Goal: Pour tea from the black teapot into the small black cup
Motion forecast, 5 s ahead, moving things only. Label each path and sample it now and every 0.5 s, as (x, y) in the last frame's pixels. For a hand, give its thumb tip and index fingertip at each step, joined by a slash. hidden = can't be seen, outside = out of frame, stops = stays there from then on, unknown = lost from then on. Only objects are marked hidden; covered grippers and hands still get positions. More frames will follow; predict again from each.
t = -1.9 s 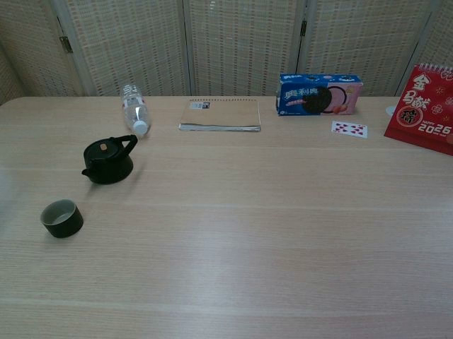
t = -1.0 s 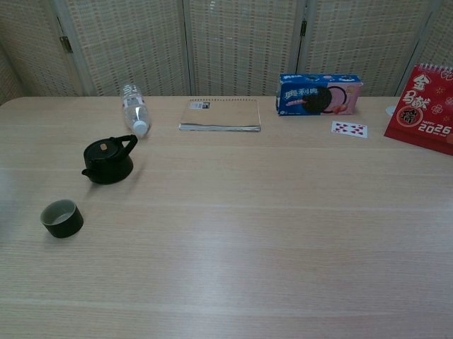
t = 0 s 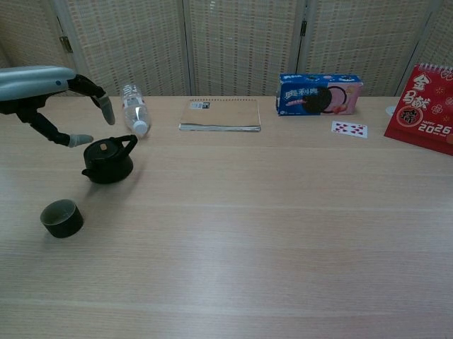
black teapot: (109, 160) (109, 160) (109, 160) (109, 160) (107, 159) (105, 157) (102, 157) (101, 158) (100, 159) (96, 163) (91, 165)
five-fingered robot hand: (92, 139)/(112, 123) (119, 153)/(134, 134) (129, 165)/(139, 145) (130, 174)/(140, 155) (130, 168)/(136, 149) (114, 148)/(116, 131) (104, 133)/(107, 117) (105, 122)/(105, 112) (100, 131)/(93, 126) (83, 140)/(74, 137) (70, 142)/(63, 137)

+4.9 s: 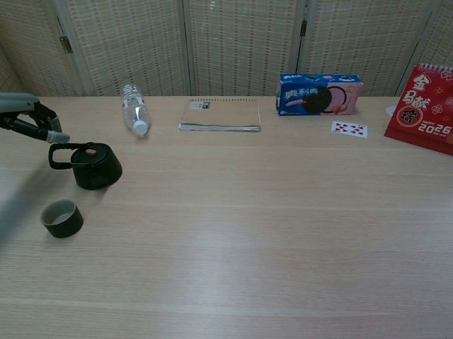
five-fingered robot hand: (69, 138)/(59, 136) (77, 155)/(79, 144) (73, 161)/(75, 147) (69, 163)/(72, 146) (67, 153)/(71, 136) (62, 157)/(58, 145) (64, 156)/(61, 146) (67, 168)/(69, 155) (67, 177)/(71, 162) (70, 183)/(74, 167) (68, 187)/(70, 171)

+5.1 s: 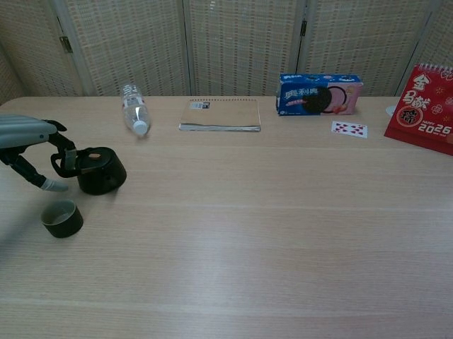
black teapot: (95, 170) (93, 171) (91, 172) (88, 174) (84, 175) (80, 172) (77, 172) (74, 170) (67, 159) (57, 153) (48, 154)
five-fingered robot hand: (67, 188)/(69, 172) (64, 196)/(62, 182) (62, 203)/(55, 190) (65, 205)/(47, 190) (68, 203)/(38, 183) (76, 190)/(41, 167) (92, 167)/(51, 151) (93, 157)/(50, 143) (85, 131)/(45, 129) (72, 116)/(36, 120) (63, 115)/(28, 120)

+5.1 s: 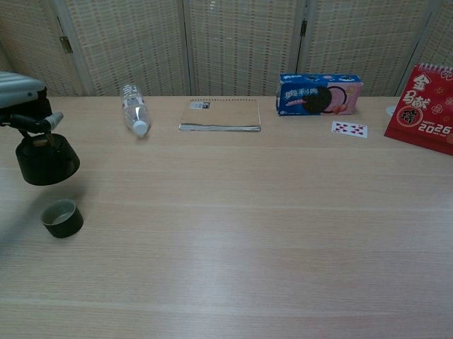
black teapot: (47, 154) (45, 159) (40, 160) (34, 165) (34, 166) (33, 167) (34, 167) (33, 166) stops
five-fingered robot hand: (62, 115)/(27, 120) (62, 122)/(27, 125) (60, 126)/(24, 129) (54, 134)/(20, 136) (54, 140)/(20, 141) (55, 143)/(21, 145) stops

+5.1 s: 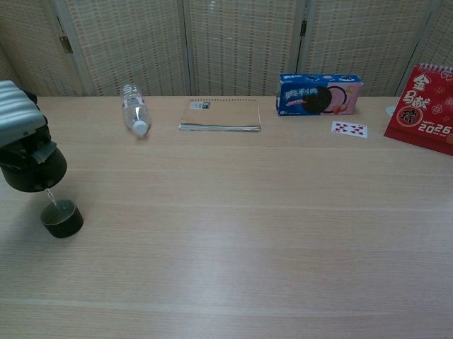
black teapot: (33, 162) (34, 163) (33, 163) (33, 163) (34, 163) (33, 162) (33, 162) (32, 164) (35, 162) (50, 156) (72, 151)
five-fingered robot hand: (55, 144)/(21, 145) (57, 145)/(23, 145) (57, 144)/(23, 145) (56, 144)/(22, 145) (57, 144)/(23, 145) (57, 143)/(23, 144) (56, 144)/(22, 145) (56, 145)/(22, 146) (55, 138)/(21, 139) (61, 117)/(27, 122) (74, 102)/(41, 109)

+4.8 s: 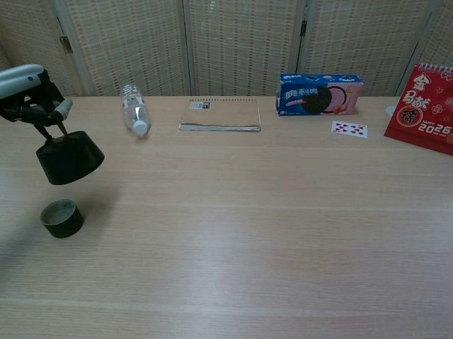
black teapot: (68, 152) (78, 150) (80, 158) (84, 163) (84, 168) (84, 172) (85, 175) stops
five-fingered robot hand: (70, 101)/(37, 108) (80, 103)/(47, 110) (86, 114)/(53, 120) (92, 120)/(59, 126) (101, 128)/(66, 135) (108, 139)/(74, 145) (109, 144)/(79, 155) (110, 143)/(72, 161) (109, 134)/(115, 122) (86, 107)/(89, 102) outside

